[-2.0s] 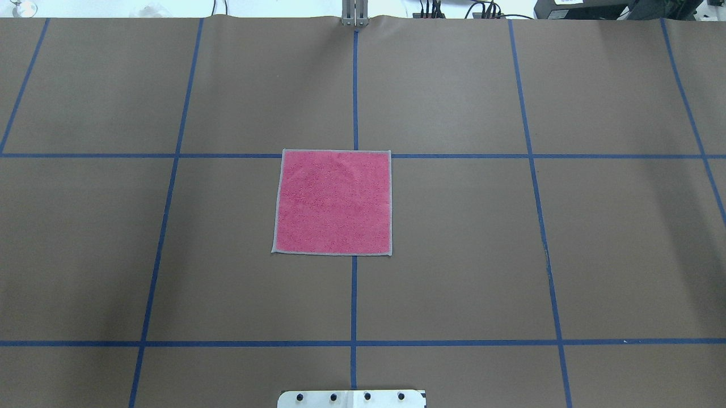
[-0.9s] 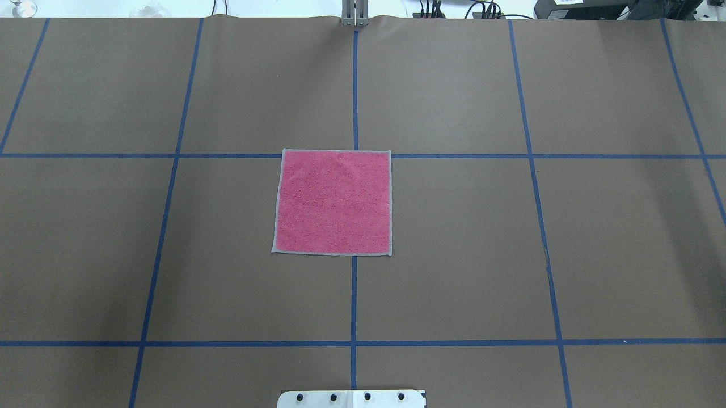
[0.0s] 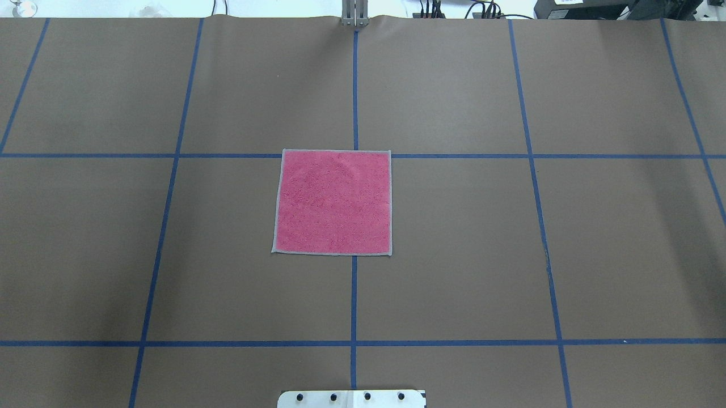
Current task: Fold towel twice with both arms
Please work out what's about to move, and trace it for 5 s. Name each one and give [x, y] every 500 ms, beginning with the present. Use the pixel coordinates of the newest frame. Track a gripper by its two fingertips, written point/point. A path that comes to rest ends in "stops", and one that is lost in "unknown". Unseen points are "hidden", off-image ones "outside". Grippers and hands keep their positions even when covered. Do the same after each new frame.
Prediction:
robot's left gripper: outside outside outside outside outside/[14, 97] [111, 136]/[156, 138] [187, 179]/[228, 172] [243, 206]/[277, 192] [261, 229]/[294, 215] [269, 234]/[299, 222] [274, 239]/[300, 229]
robot's right gripper: outside outside outside outside [687, 83]/outside [593, 96]/[638, 104] [528, 120]/[567, 130] [499, 133]/[536, 145] [488, 145]/[525, 156] stops

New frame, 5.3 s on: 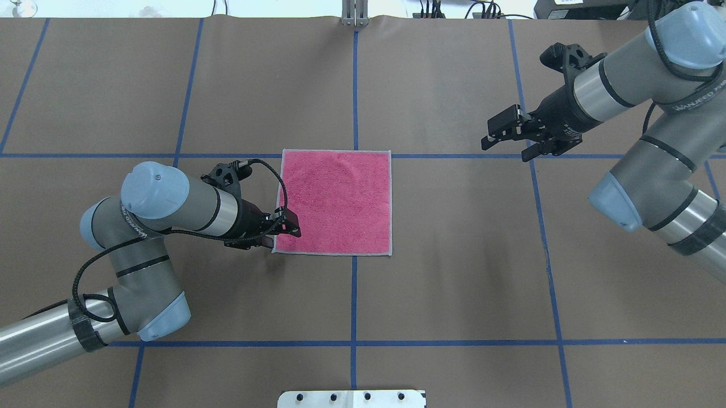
robot's left gripper: [274, 243]/[299, 233] [273, 246]/[299, 236] [272, 246]/[298, 236] [269, 247]/[295, 237] [271, 248]/[294, 239] [280, 246]/[292, 242] [288, 244]/[288, 244] [291, 244]/[292, 244] [301, 236]/[301, 236] [290, 217]/[290, 217] [285, 212]/[285, 212]
robot's right gripper: [483, 147]/[520, 157] [483, 146]/[520, 157] [483, 146]/[520, 157] [483, 146]/[520, 157] [483, 146]/[520, 157] [484, 146]/[521, 157] [484, 146]/[521, 157] [475, 153]/[513, 165] [428, 177]/[467, 191] [412, 192]/[450, 205] [395, 199]/[434, 214]

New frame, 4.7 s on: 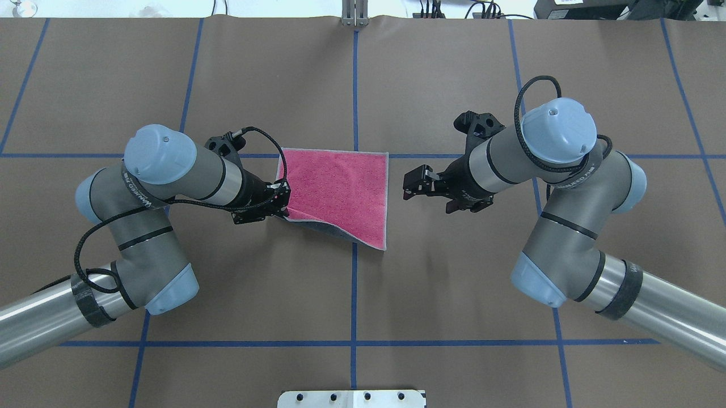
pink and grey towel: [335, 195] [335, 194] [334, 194] [334, 195] [334, 195] [334, 195] [334, 195] [334, 194] [333, 191] [332, 185] [330, 180]
robot's left gripper: [286, 214]/[286, 214] [284, 212]/[285, 212] [285, 212]/[286, 212] [286, 212]/[286, 212] [286, 211]/[286, 211] [286, 211]/[286, 211] [286, 212]/[286, 212] [286, 212]/[286, 212] [286, 210]/[286, 210] [285, 201]/[285, 201] [285, 180]/[285, 180]
robot's right gripper: [406, 195]/[445, 208] [386, 201]/[424, 220] [368, 209]/[400, 237] [366, 221]/[395, 252] [364, 230]/[393, 261] [365, 235]/[390, 262] [367, 238]/[387, 259] [375, 249]/[376, 250] [378, 238]/[378, 238] [383, 215]/[383, 215] [375, 193]/[375, 193]

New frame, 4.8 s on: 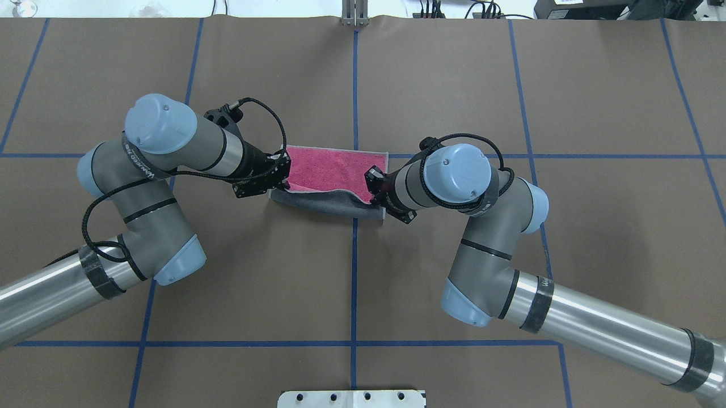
robot's left gripper: [286, 186]/[286, 186] [280, 175]/[280, 175] [286, 167]/[286, 167] [282, 160]/[282, 160] [282, 158]/[283, 158] [285, 156]/[285, 156] [285, 156]/[285, 156] [276, 162]/[293, 149] [271, 161]/[302, 137] [255, 139]/[287, 114] [227, 120]/[261, 95]
robot's right gripper: [375, 200]/[375, 200] [378, 178]/[378, 178] [379, 171]/[379, 171] [380, 167]/[380, 167] [382, 162]/[382, 162] [381, 161]/[381, 161] [380, 160]/[380, 160] [375, 148]/[385, 161] [370, 134]/[395, 164] [370, 146]/[399, 175] [370, 163]/[402, 189]

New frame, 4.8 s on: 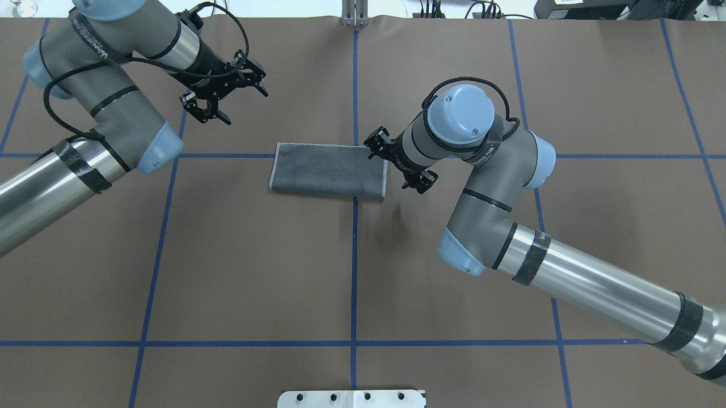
pink and grey towel: [329, 170] [329, 170] [329, 170] [329, 170] [335, 175] [343, 198] [332, 229] [321, 232] [311, 235] stops
robot's left gripper: [231, 121]/[265, 96] [225, 119]/[259, 94] [223, 120]/[257, 96] [222, 120]/[256, 95] [220, 118]/[254, 93] [218, 116]/[252, 91] [211, 120]/[244, 95] [205, 126]/[238, 101] [204, 127]/[238, 103] [207, 126]/[241, 102] [218, 147]/[253, 124]
robot's right gripper: [373, 157]/[403, 184] [367, 172]/[398, 196] [370, 178]/[396, 197] [379, 186]/[385, 191] [387, 190]/[387, 190] [388, 212]/[389, 212] [327, 260]/[327, 260] [286, 254]/[286, 254] [271, 247]/[284, 254] [263, 221]/[304, 243] [348, 162]/[388, 186]

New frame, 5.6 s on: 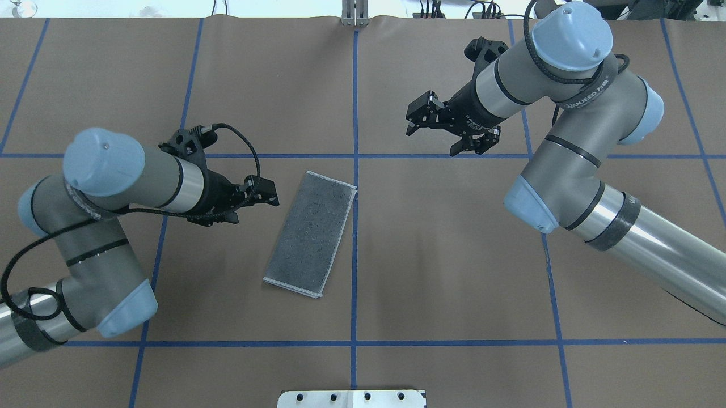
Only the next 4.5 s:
pink and grey towel: [311, 235] [311, 235] [311, 235] [311, 235] [311, 235] [315, 233] [322, 231] [325, 213] [325, 194] [323, 183]
robot's left gripper: [238, 216]/[275, 200] [250, 251]/[287, 239] [253, 262]/[286, 252] [257, 266]/[286, 257] [263, 271]/[285, 265] [276, 269]/[277, 268] [301, 264]/[301, 264] [326, 229]/[326, 229] [316, 185]/[316, 185] [311, 165]/[312, 165]
robot's right gripper: [409, 132]/[449, 151] [420, 124]/[459, 142] stops

